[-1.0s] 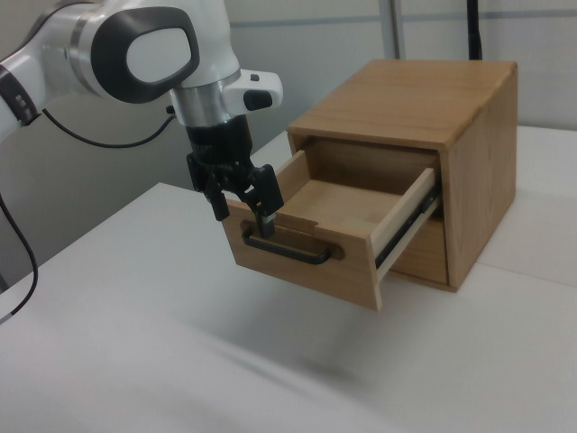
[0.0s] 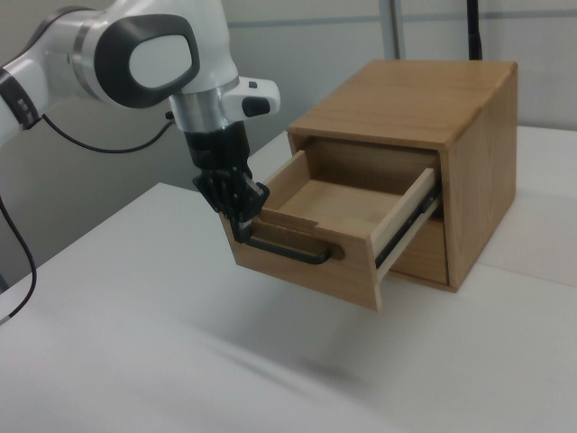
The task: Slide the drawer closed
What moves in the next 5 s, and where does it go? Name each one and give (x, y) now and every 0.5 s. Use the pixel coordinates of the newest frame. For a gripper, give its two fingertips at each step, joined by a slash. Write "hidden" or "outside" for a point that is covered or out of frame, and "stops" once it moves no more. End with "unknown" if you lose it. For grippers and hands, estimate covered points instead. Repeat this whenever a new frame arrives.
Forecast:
wooden drawer with black handle: (334, 225) (336, 222) (337, 219) (343, 212) (359, 189) (376, 167) (390, 149) stops
gripper: (246, 240)/(244, 239) (252, 275)/(251, 275) (289, 283)/(289, 283) (309, 261)/(308, 261) (343, 220)/(343, 220) (364, 194)/(363, 194) (368, 188)/(367, 188) (366, 189)/(366, 189) (329, 205)/(325, 205) (314, 238)/(284, 231) (311, 221)/(268, 220)

